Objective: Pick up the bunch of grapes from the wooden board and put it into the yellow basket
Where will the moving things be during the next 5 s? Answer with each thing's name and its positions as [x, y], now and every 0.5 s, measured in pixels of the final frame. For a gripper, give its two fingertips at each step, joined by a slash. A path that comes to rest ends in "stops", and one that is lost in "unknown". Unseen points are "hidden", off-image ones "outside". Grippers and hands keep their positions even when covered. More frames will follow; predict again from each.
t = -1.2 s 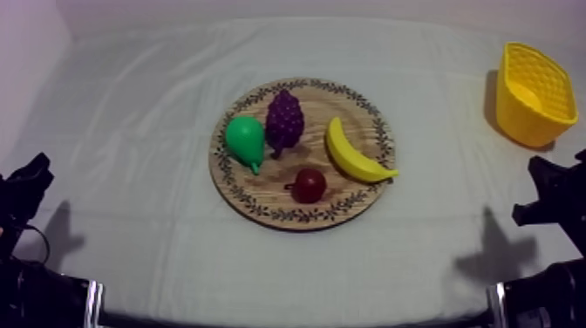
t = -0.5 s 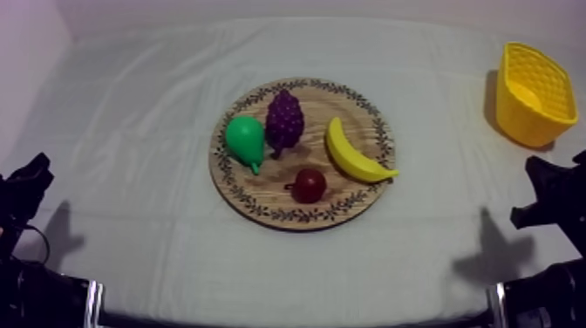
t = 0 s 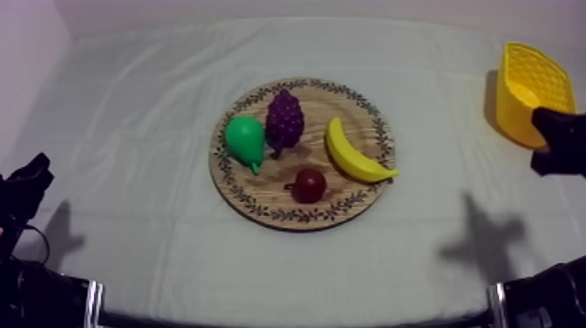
purple bunch of grapes: [285, 122] [285, 122] [285, 122] [285, 122] [285, 122] [285, 122] [285, 122] [288, 123] [305, 101] [381, 48] [505, 10]
robot's right gripper: [545, 128]/[546, 128] [532, 53]/[532, 53] [433, 24]/[433, 24] [355, 38]/[355, 37] [325, 44]/[332, 43] [286, 83]/[346, 68] [278, 120]/[331, 103] [275, 127]/[325, 110] [283, 117]/[321, 105] [351, 50]/[394, 42] outside/[546, 6]

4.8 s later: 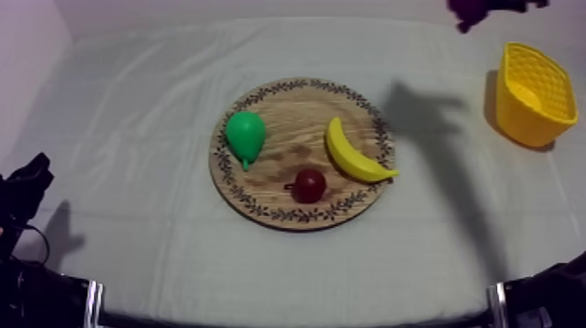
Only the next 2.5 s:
purple bunch of grapes: [471, 2] [557, 23] [546, 57] [531, 88] [525, 92] [525, 92]
robot's right gripper: outside/[494, 3] [550, 16]/[583, 33] [540, 50]/[578, 68] [537, 52]/[581, 71] [556, 57]/[570, 61] [556, 107]/[557, 107]

